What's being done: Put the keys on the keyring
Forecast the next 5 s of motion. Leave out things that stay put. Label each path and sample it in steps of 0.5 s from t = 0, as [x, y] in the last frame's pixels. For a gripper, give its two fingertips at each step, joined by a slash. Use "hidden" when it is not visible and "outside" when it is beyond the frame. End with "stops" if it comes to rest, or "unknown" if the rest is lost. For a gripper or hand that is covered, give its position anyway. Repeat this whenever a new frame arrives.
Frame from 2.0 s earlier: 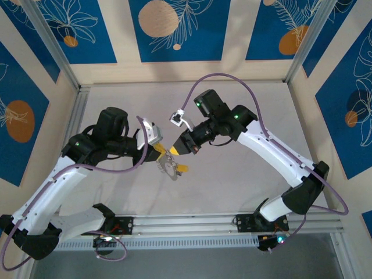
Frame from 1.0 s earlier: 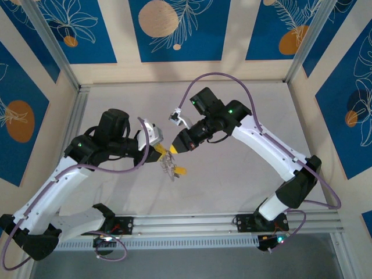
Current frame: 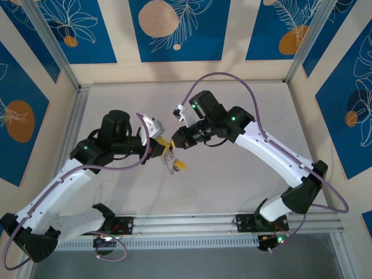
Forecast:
metal keyring holder plate: [169, 161] [172, 159] [173, 159] [160, 154] [138, 147] [129, 148] stops
key with yellow tag: [179, 166] [186, 160] [185, 163] [170, 158] [147, 148] [135, 141] [135, 142] [137, 143] [138, 142] [139, 141] [139, 139]
key with lilac tag: [172, 151] [176, 150] [179, 151] [171, 149] [157, 146] hidden hidden hidden hidden [153, 159] hidden
robot's left gripper: [169, 146]/[169, 146] [171, 146]/[171, 146] [173, 143]/[173, 143] [165, 143]/[165, 143] [130, 137]/[130, 137] [121, 138]/[121, 138] [116, 138]/[116, 138] [115, 138]/[115, 138] [115, 137]/[115, 137] stops
robot's right gripper: [173, 143]/[173, 143] [174, 143]/[174, 143] [176, 143]/[176, 143] [183, 138]/[191, 137] [161, 141]/[173, 137] [148, 146]/[156, 140] [148, 151]/[154, 144] [150, 151]/[154, 145] [156, 157]/[158, 153] [157, 159]/[160, 154] [160, 162]/[163, 159]

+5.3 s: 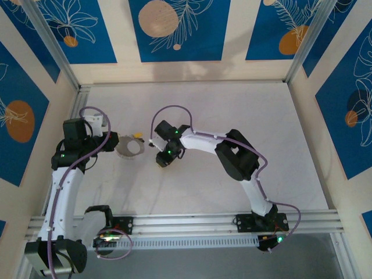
key with yellow tag: [138, 137] [136, 137] [137, 148] [140, 140] [140, 139] [139, 145] [139, 146] [140, 145] [140, 144] [141, 142] [142, 140]
robot's right gripper: [161, 164]/[164, 161] [162, 169]/[166, 165] [166, 173]/[172, 166] [170, 176]/[176, 166] [172, 174]/[179, 162] [173, 170]/[179, 160] [174, 171]/[179, 163] [173, 172]/[177, 164] [175, 171]/[177, 166] [179, 174]/[182, 170] [180, 179]/[185, 173]

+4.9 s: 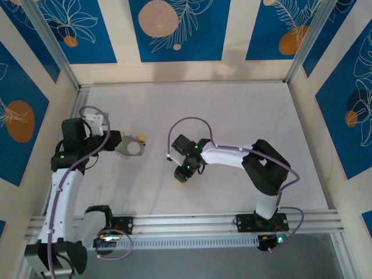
metal keyring holder plate: [130, 147] [130, 148] [130, 147] [130, 147] [133, 147] [145, 152] [156, 157] [166, 161] stops
key with yellow tag: [142, 139] [142, 140] [142, 140] [143, 140] [145, 141] [158, 148] [170, 154] [179, 160] [178, 162] stops
key with lilac tag: hidden hidden hidden hidden hidden hidden hidden [178, 141] [174, 143] [170, 145] [167, 146]
robot's left gripper: [121, 134]/[121, 134] [122, 134]/[122, 134] [122, 132]/[122, 132] [123, 132]/[123, 132] [123, 132]/[123, 132] [146, 141]/[146, 142] [159, 137]/[159, 137] [161, 139]/[161, 139] [161, 141]/[161, 141] stops
robot's right gripper: [180, 178]/[185, 171] [183, 180]/[188, 174] [187, 181]/[193, 173] [188, 181]/[190, 176] [188, 177]/[188, 176] [180, 165]/[180, 165] [191, 145]/[191, 145] [178, 137]/[178, 137] [172, 138]/[172, 138] [170, 144]/[170, 144] [169, 143]/[169, 143]

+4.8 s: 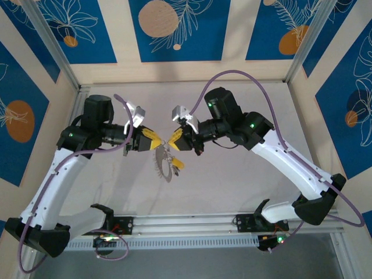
metal keyring holder plate: [164, 162] [164, 155] [164, 158] [164, 159] [163, 159] [162, 160] [162, 161] [160, 161] [160, 158] [158, 157] [156, 155]
key with yellow tag: [177, 166] [175, 162] [163, 169] [164, 169] [166, 170] [167, 171] [174, 164] [172, 166] [167, 168] [168, 160] [170, 152]
key with lilac tag: [167, 146] [166, 145] [164, 145] [164, 144] [164, 143] [163, 141] [166, 143] [168, 147] [167, 148] [177, 162] [188, 176]
robot's left gripper: [161, 142]/[161, 142] [160, 142]/[160, 142] [160, 142]/[160, 142] [160, 142]/[160, 142] [160, 143]/[160, 143] [160, 145]/[160, 145] [157, 145]/[157, 145] [158, 145]/[158, 145] [158, 144]/[158, 144] [153, 142]/[153, 142] [151, 139]/[151, 139]
robot's right gripper: [169, 144]/[169, 144] [169, 142]/[169, 141] [167, 141]/[167, 141] [167, 139]/[167, 139] [167, 139]/[167, 139] [166, 139]/[166, 139] [171, 143]/[171, 142] [170, 144]/[171, 144] [171, 141]/[171, 141] [187, 168]/[187, 168] [190, 177]/[190, 177]

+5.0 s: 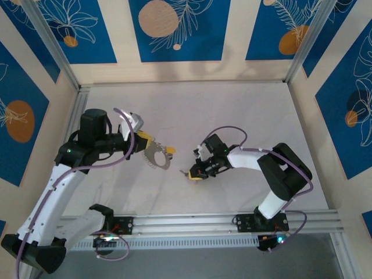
metal keyring holder plate: [156, 155] [155, 155] [153, 154] [153, 154] [153, 155] [153, 155] [153, 155] [155, 155] [160, 151] [165, 143] [165, 141]
key with yellow tag: [170, 152] [166, 156] [163, 158] [165, 154] [164, 156] [163, 157] [164, 156] [167, 157] [170, 157] [170, 153] [170, 150]
key with lilac tag: [188, 176] [189, 177] [190, 177] [190, 178] [190, 178] [190, 176] [189, 173] [182, 147] [178, 125] [168, 119] [162, 118]
robot's left gripper: [151, 139]/[151, 139] [151, 138]/[151, 138] [149, 139]/[149, 139] [148, 139]/[148, 139] [147, 139]/[147, 139] [146, 139]/[146, 139] [146, 140]/[146, 140] [150, 141]/[150, 141] [159, 137]/[159, 137] [162, 127]/[162, 127] [163, 122]/[163, 122]
robot's right gripper: [190, 177]/[190, 177] [188, 170]/[195, 170] [185, 170]/[193, 167] [188, 175]/[194, 172] [188, 176]/[192, 174] [189, 177]/[190, 176] [189, 170]/[189, 170] [188, 138]/[188, 138] [180, 118]/[180, 118] [166, 110]/[166, 110] [162, 113]/[162, 112]

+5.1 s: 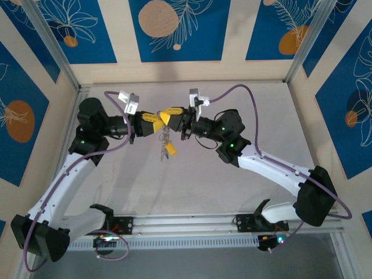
metal keyring holder plate: [164, 142] [163, 142] [163, 143] [163, 143] [164, 144] [162, 144] [164, 144] [163, 145] [164, 148] [163, 151] [161, 151]
key with yellow tag: [169, 150] [175, 147] [176, 148] [173, 150] [171, 153] [170, 152] [175, 151] [172, 153] [164, 159] [160, 163] [164, 162]
key with lilac tag: [160, 118] [161, 121] [164, 124] [165, 126] [166, 128] [171, 127] [168, 128] [171, 132] [176, 136] [174, 137] [172, 138]
robot's left gripper: [163, 122]/[163, 122] [161, 122]/[161, 122] [161, 124]/[161, 124] [160, 125]/[160, 125] [160, 126]/[160, 126] [160, 126]/[160, 126] [160, 126]/[160, 126] [161, 129]/[161, 129] [159, 129]/[159, 129] stops
robot's right gripper: [161, 114]/[161, 114] [163, 117]/[163, 116] [165, 118]/[165, 118] [168, 117]/[168, 117] [168, 122]/[168, 122] [172, 119]/[172, 119] [169, 121]/[169, 121] [167, 125]/[167, 125] [184, 132]/[184, 132] [171, 129]/[171, 129] [170, 131]/[170, 131]

